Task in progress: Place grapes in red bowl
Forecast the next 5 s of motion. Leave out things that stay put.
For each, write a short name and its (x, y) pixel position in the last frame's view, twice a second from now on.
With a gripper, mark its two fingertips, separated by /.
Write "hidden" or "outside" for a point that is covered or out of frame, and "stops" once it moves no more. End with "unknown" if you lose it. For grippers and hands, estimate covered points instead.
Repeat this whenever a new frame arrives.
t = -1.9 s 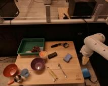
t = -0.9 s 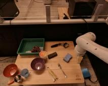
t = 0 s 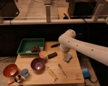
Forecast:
robot's right gripper: (65, 59)/(60, 48) (59, 57)/(55, 46) (54, 55)/(50, 45) (50, 54)/(46, 44) (48, 54)/(44, 44) (46, 53)/(42, 44) (45, 53)/(42, 43) (45, 52)/(42, 43) (44, 50)/(41, 41) (42, 47)/(37, 38) (37, 47)/(30, 39)

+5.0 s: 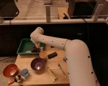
bunch of red grapes: (36, 50) (36, 50) (35, 49) (35, 49) (34, 49) (34, 49) (33, 49) stops
robot's right gripper: (37, 47)/(30, 39) (37, 49)/(29, 42) (38, 50)/(30, 44) (37, 51)/(32, 46) (36, 49)/(34, 47) (35, 49)/(34, 48) (35, 48)/(34, 47) (37, 50)/(31, 46) (36, 50)/(32, 47) (37, 51)/(30, 46) (38, 49)/(35, 46)

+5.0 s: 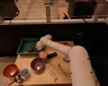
robot's right gripper: (38, 49)/(35, 46) (38, 48)/(37, 47) (40, 48)/(36, 44) (40, 49)/(32, 43) (37, 48)/(28, 43) (34, 48)/(25, 44) (34, 50)/(26, 45) (34, 50)/(25, 47) (34, 53)/(27, 50) (33, 53)/(30, 52) (32, 52)/(31, 52)

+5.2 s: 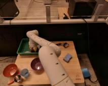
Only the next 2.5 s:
bunch of red grapes: (34, 50) (35, 49) (32, 47) (29, 47) (25, 48) (22, 49)
white paper napkin: (33, 50) (33, 50) (29, 49) (27, 50) (24, 51) (22, 52)
robot's right gripper: (32, 51)/(32, 51) (32, 48)/(31, 48) (30, 46)/(29, 46) (27, 46)/(27, 45) (24, 46)/(23, 46) (20, 49)/(19, 48)

